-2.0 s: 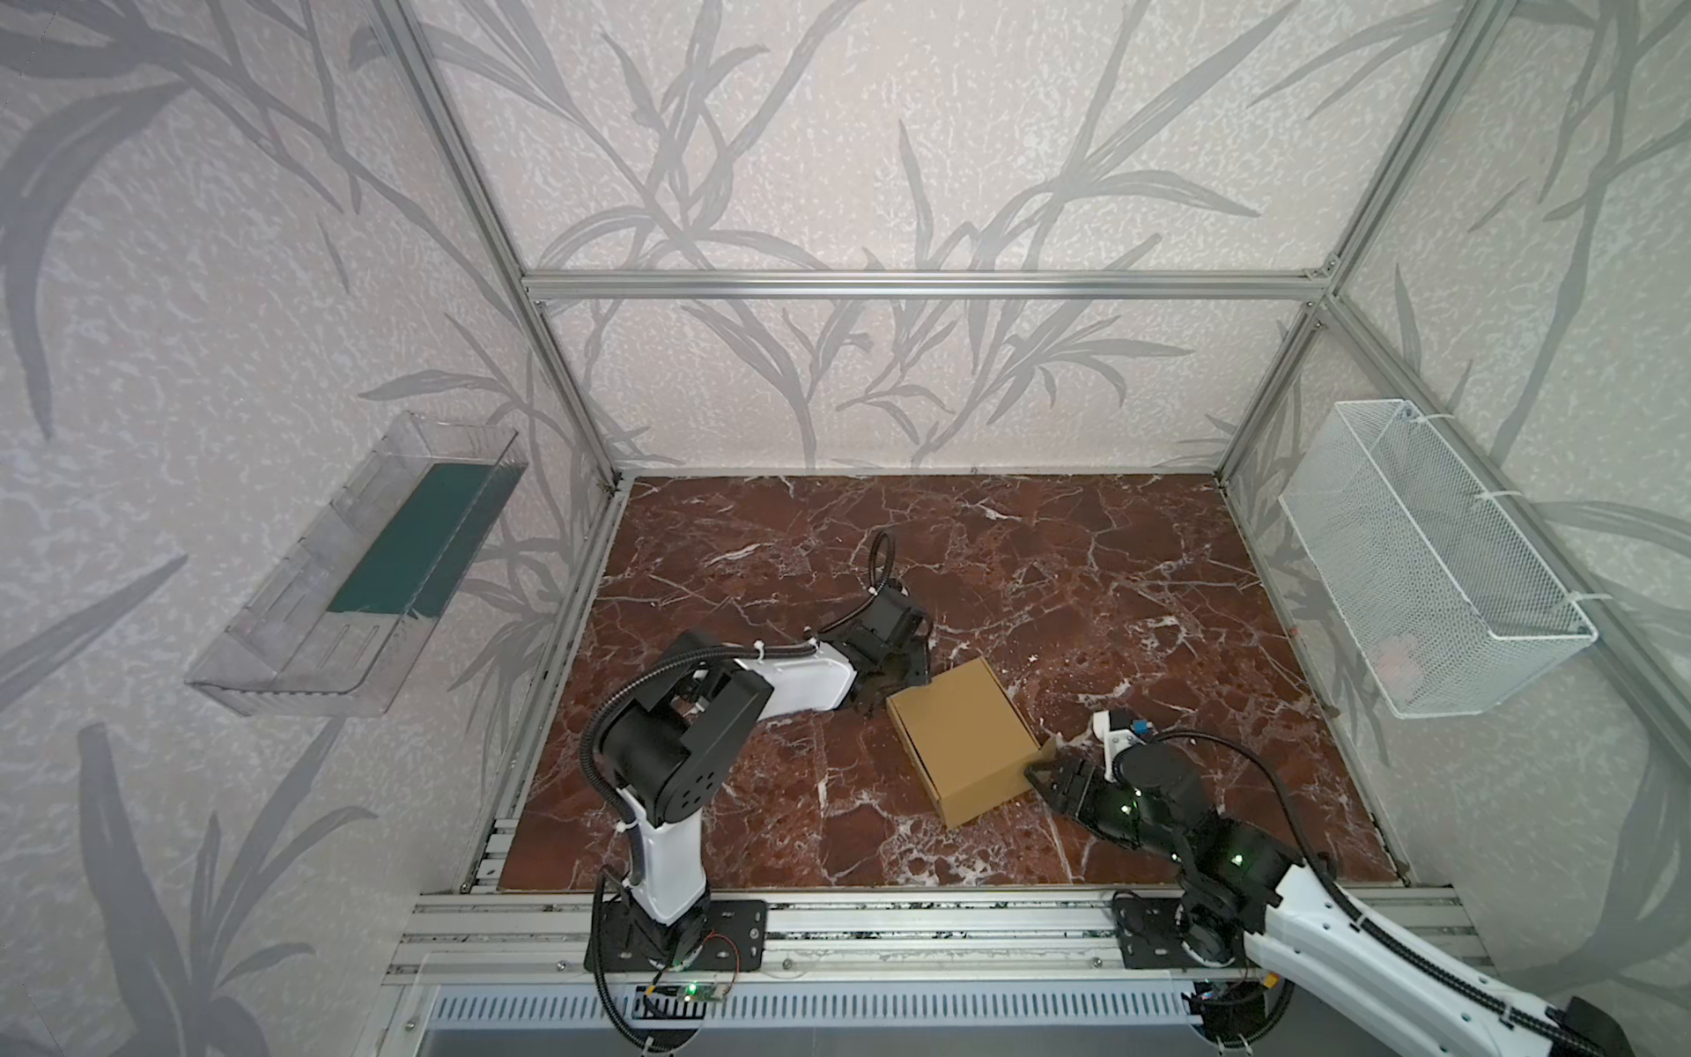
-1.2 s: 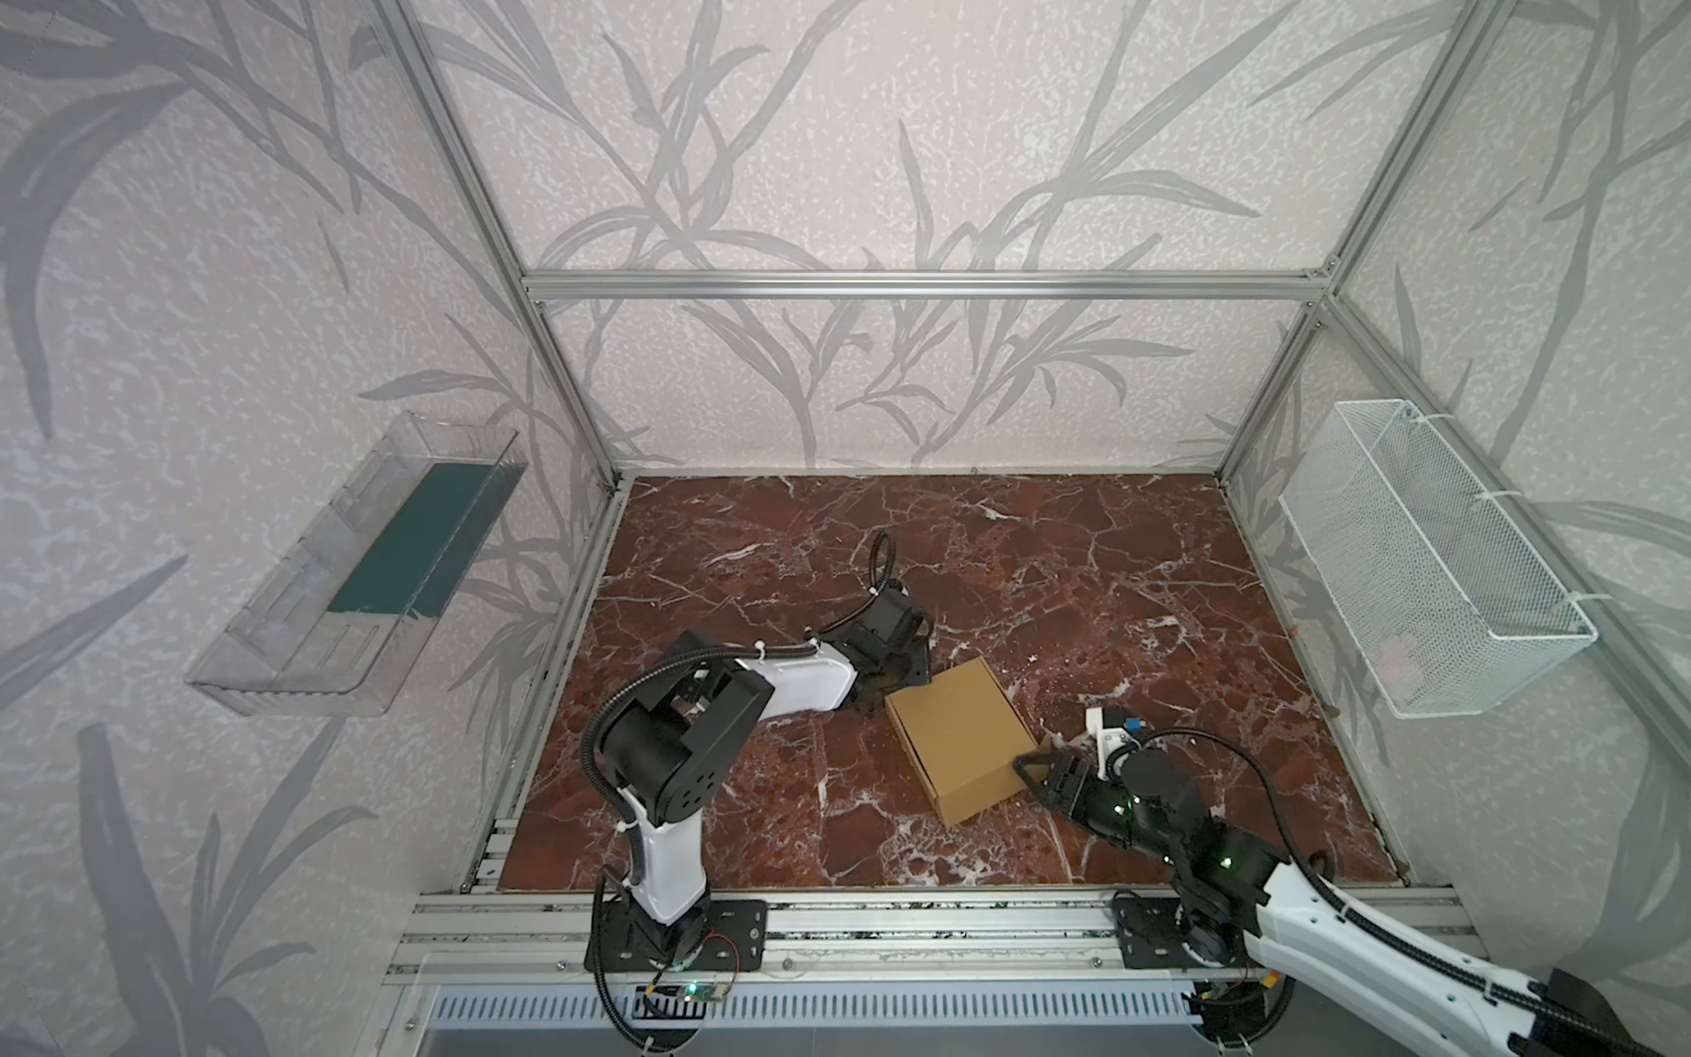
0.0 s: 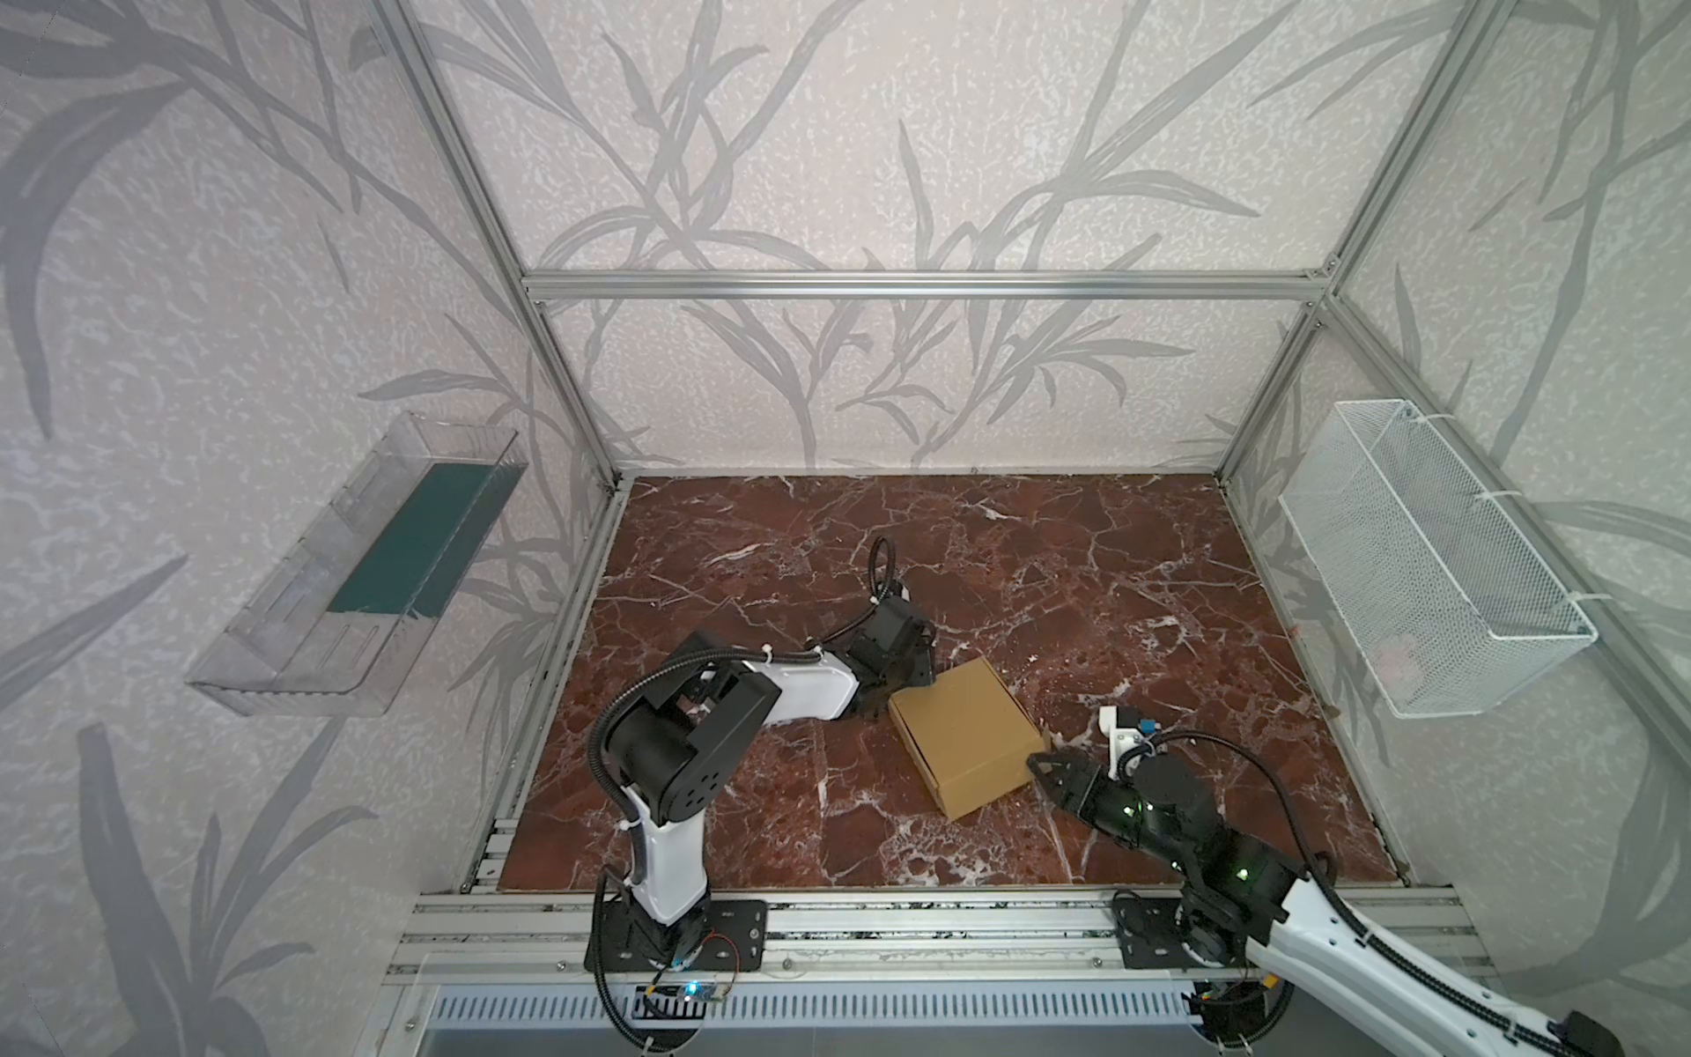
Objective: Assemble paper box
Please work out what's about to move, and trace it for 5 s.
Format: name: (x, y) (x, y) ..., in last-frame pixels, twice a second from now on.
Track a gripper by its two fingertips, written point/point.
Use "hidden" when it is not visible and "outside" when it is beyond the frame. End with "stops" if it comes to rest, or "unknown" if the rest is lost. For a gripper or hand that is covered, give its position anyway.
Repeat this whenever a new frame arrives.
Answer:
robot's left gripper: (903, 661)/(931, 659) (899, 660)/(927, 658) (879, 666)/(908, 666) (872, 668)/(904, 669) (906, 706)/(939, 710) (910, 697)/(942, 699) (912, 696)/(944, 700) (913, 691)/(945, 696) (908, 691)/(940, 701) (868, 700)/(904, 704) (866, 752)/(901, 752)
robot's right gripper: (1029, 763)/(1040, 771) (1033, 757)/(1043, 765) (1036, 760)/(1046, 768) (1035, 760)/(1044, 768) (1034, 762)/(1041, 768) (1040, 756)/(1045, 761) (1048, 778)/(1057, 785) (1068, 792)/(1091, 802) (1048, 793)/(1082, 794) (1026, 776)/(1063, 763) (1026, 757)/(1063, 745)

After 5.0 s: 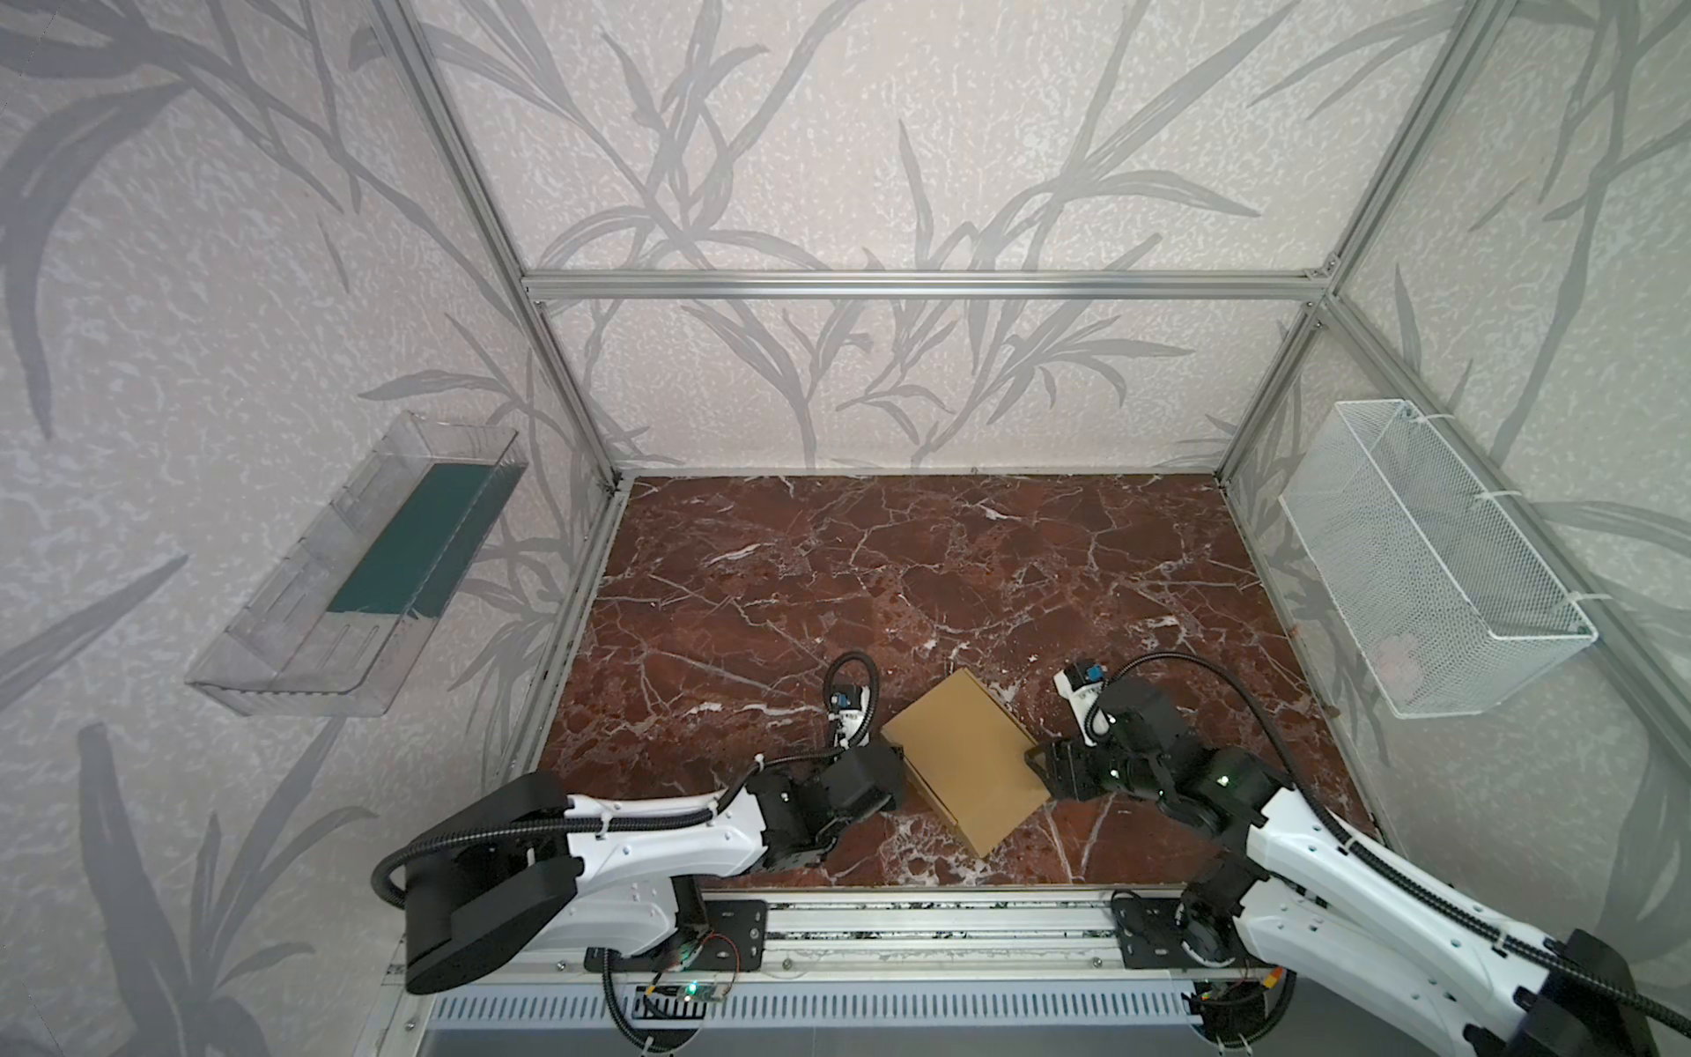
brown cardboard box: (972, 761) (986, 758) (1001, 761) stops
robot's left gripper: (866, 752)/(901, 752) (883, 743)/(917, 740) (901, 735)/(934, 732) stops
robot's right gripper: (1026, 757)/(1063, 745) (1022, 766)/(1059, 757) (1019, 771)/(1055, 762) (1048, 765)/(1090, 762) (1046, 785)/(1088, 787) (1040, 800)/(1077, 804) stops

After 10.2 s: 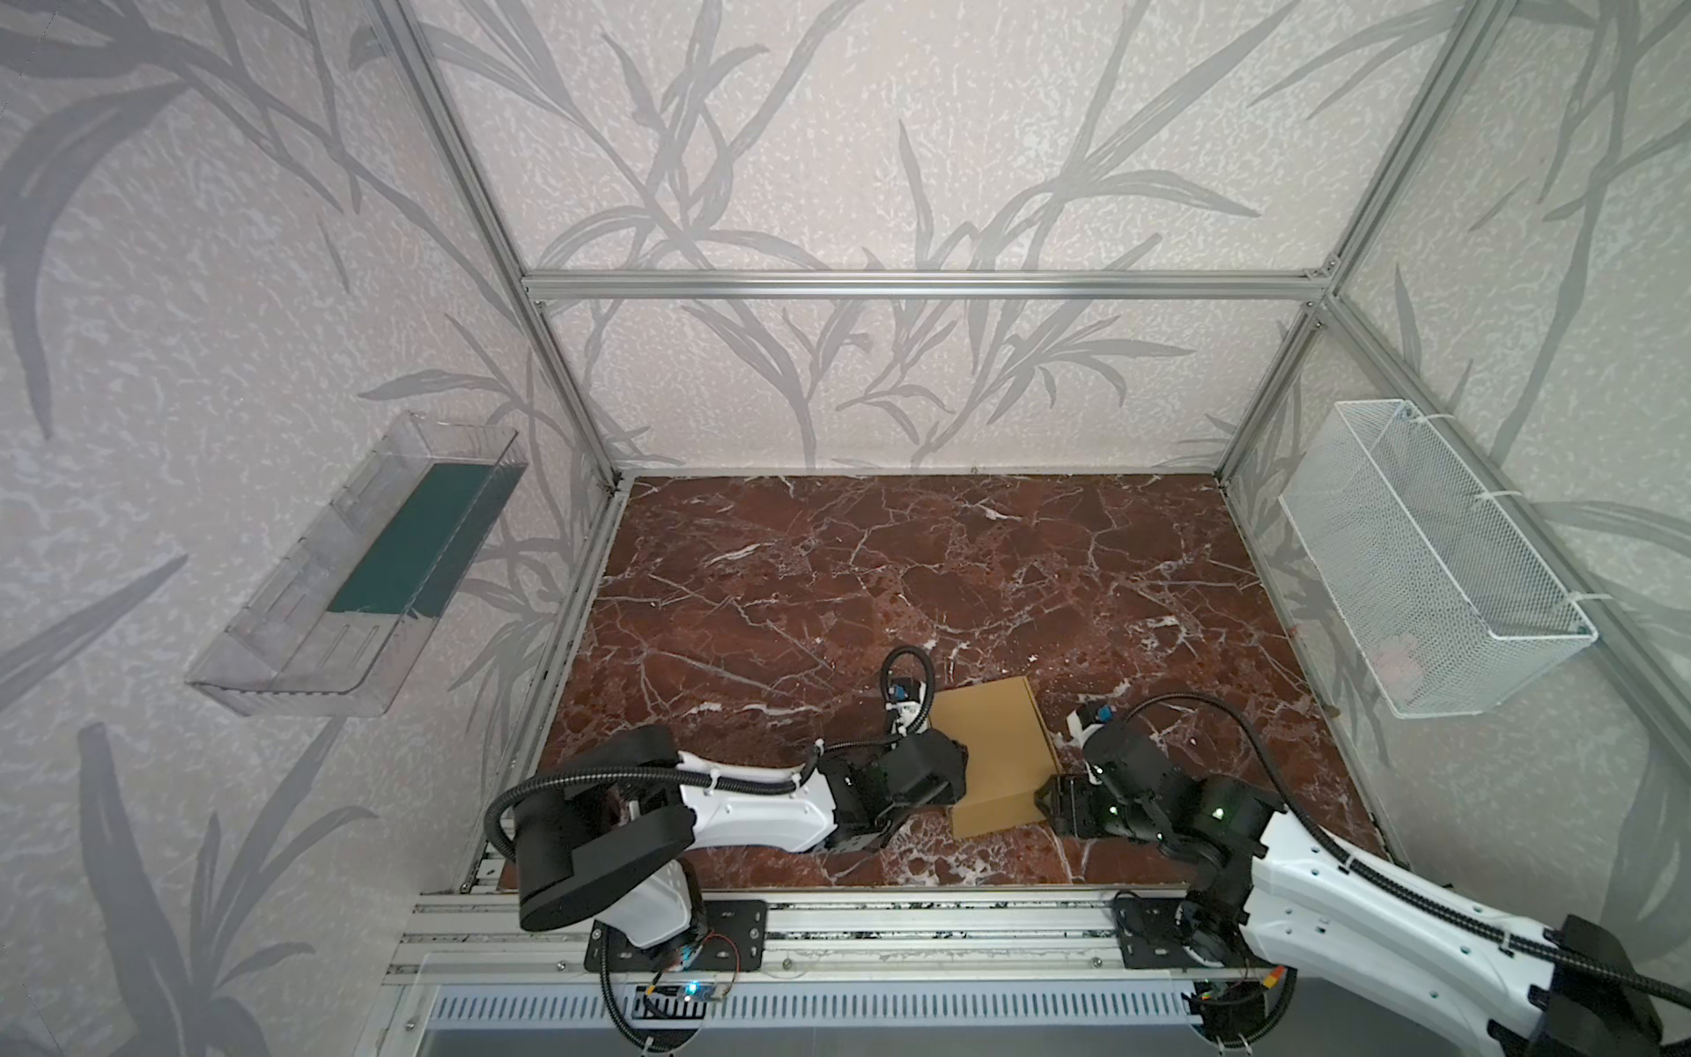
robot's left gripper: (931, 756)/(966, 755) (933, 756)/(968, 756) (931, 755)/(966, 755) (937, 756)/(971, 755) (936, 756)/(971, 755) (937, 756)/(971, 754) (936, 755)/(970, 753) (935, 754)/(969, 753) (935, 755)/(969, 753) (905, 757)/(944, 758) (906, 800)/(946, 802)

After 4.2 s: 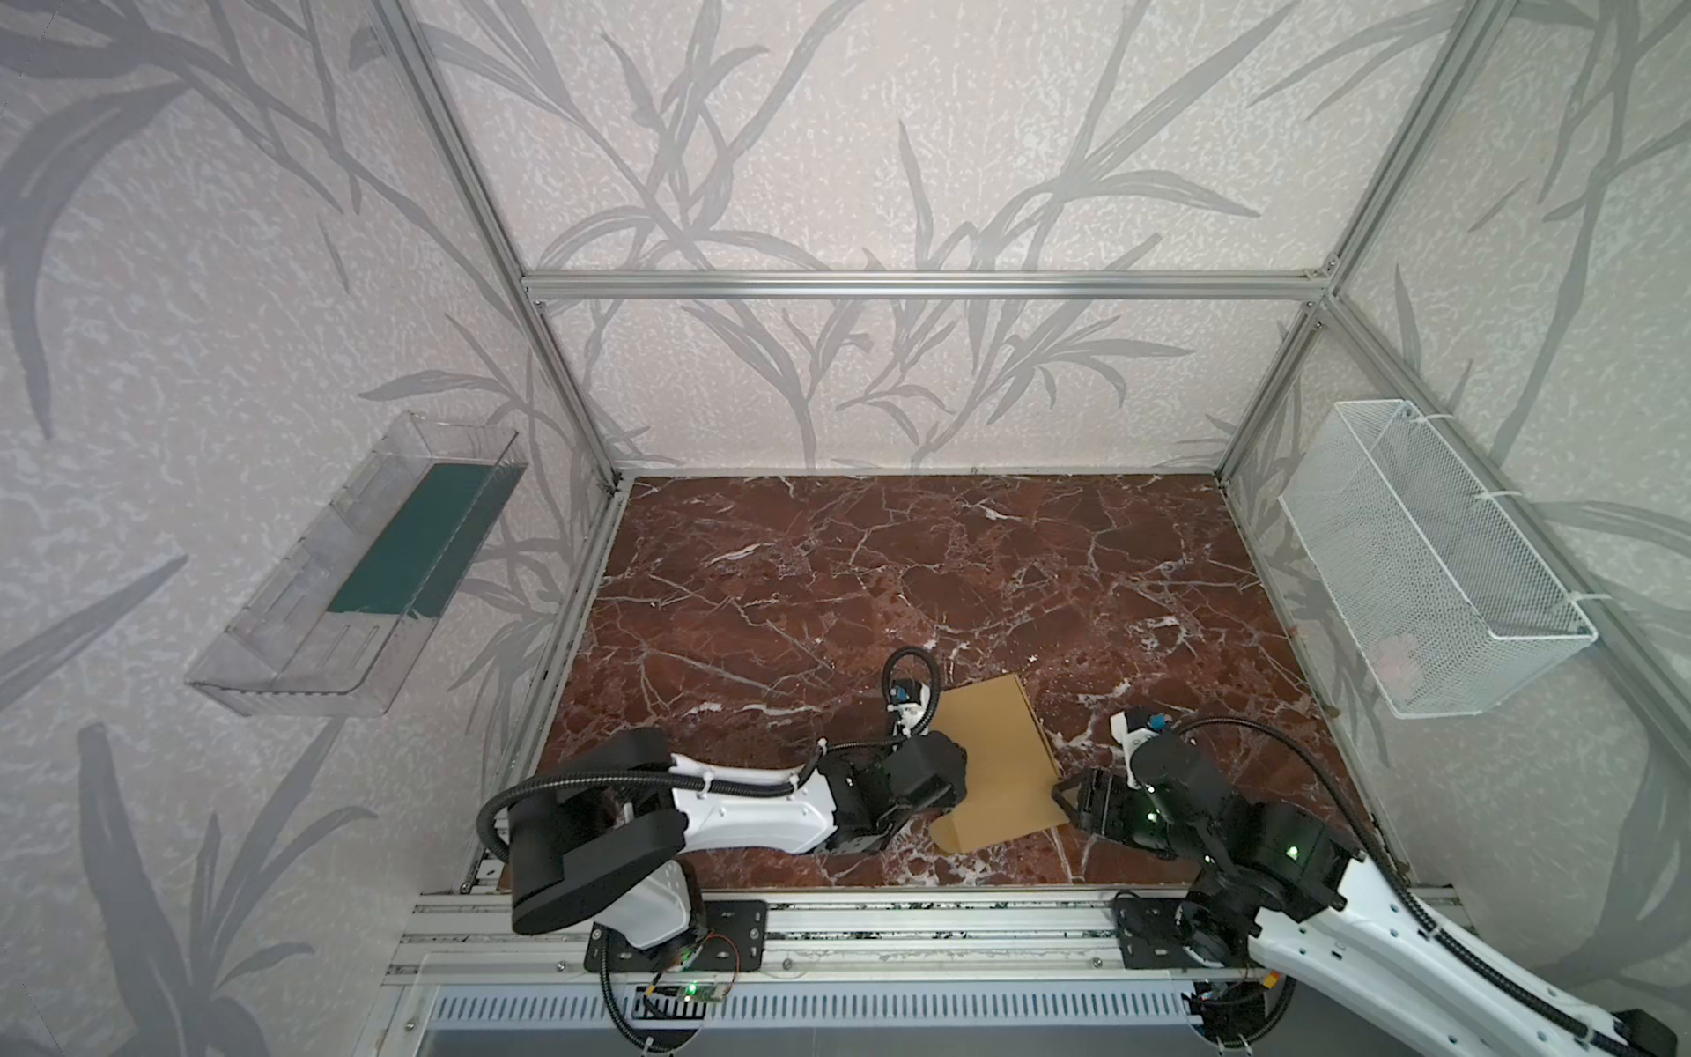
robot's left gripper: (928, 756)/(964, 755) (897, 772)/(937, 773) (913, 811)/(952, 813) (926, 820)/(965, 822) (932, 827)/(971, 829) (935, 825)/(974, 827) (937, 816)/(975, 818) (912, 812)/(952, 814) (900, 808)/(941, 812) (920, 808)/(961, 812) (929, 806)/(968, 810)
robot's right gripper: (1054, 792)/(1091, 803) (1039, 794)/(1081, 795) (1031, 792)/(1074, 787) (1026, 794)/(1068, 788) (1022, 795)/(1066, 787) (1018, 798)/(1058, 790) (1022, 798)/(1054, 792) stops

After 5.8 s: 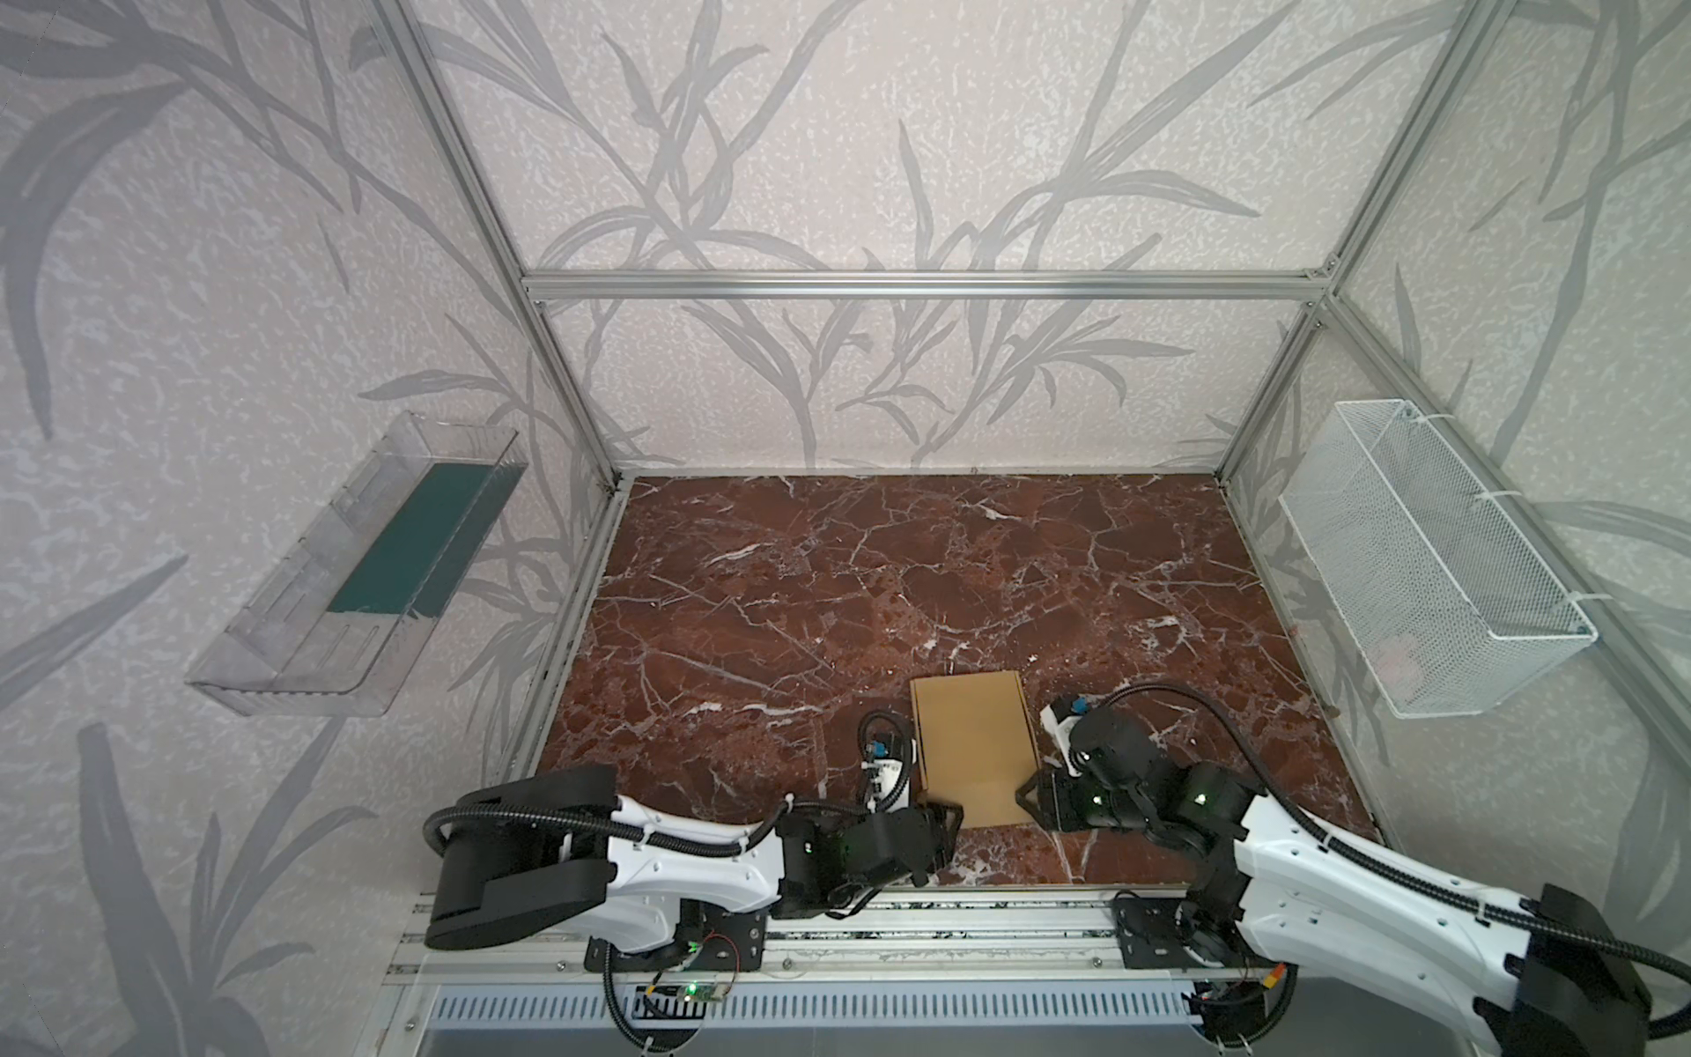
robot's left gripper: (926, 811)/(961, 812) (932, 808)/(967, 809) (929, 810)/(963, 811) (926, 808)/(960, 809) (911, 808)/(945, 810) (905, 806)/(940, 809) (903, 806)/(939, 809) (884, 710)/(923, 710) (921, 673)/(961, 678) stops
robot's right gripper: (1016, 798)/(1040, 796) (1017, 799)/(1038, 797) (1018, 800)/(1039, 797) (1021, 794)/(1041, 791) (1025, 792)/(1044, 789) (1028, 790)/(1045, 787) (1030, 781)/(1049, 778) (1023, 797)/(1043, 791) (989, 824)/(1007, 815) stops

